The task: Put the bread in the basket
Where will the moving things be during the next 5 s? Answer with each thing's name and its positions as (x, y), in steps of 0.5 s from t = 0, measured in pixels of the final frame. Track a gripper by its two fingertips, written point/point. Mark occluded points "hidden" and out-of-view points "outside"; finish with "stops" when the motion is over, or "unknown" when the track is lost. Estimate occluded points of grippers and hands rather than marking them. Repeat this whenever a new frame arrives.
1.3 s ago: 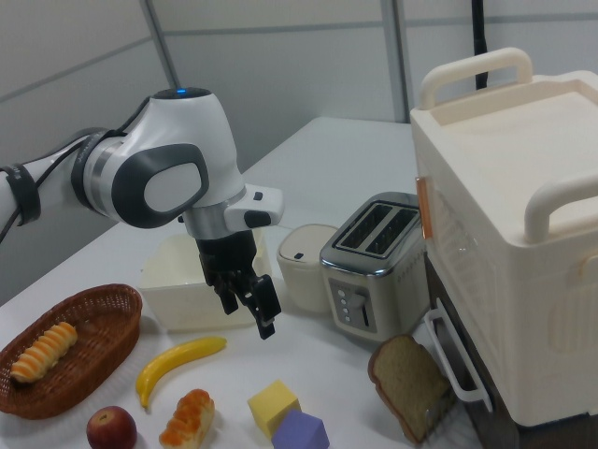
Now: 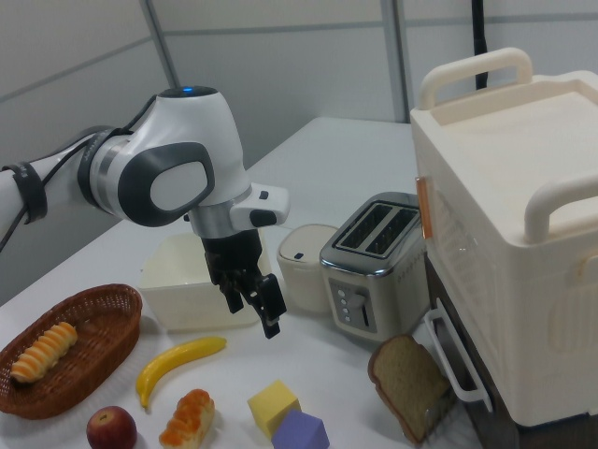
golden bread roll: (188, 421) (188, 421) (188, 421) (188, 421) (188, 421) (188, 421) (178, 408) (152, 372) (126, 337) (107, 318) (101, 319)
gripper: (272, 334)/(239, 311) (272, 334)/(239, 312) (263, 330)/(230, 308) (257, 335)/(224, 312) (246, 347)/(212, 327) (200, 375)/(162, 363) (200, 410)/(164, 399) (202, 418)/(184, 413) (170, 342)/(167, 341) (94, 307)/(89, 302) (104, 318)/(87, 301)

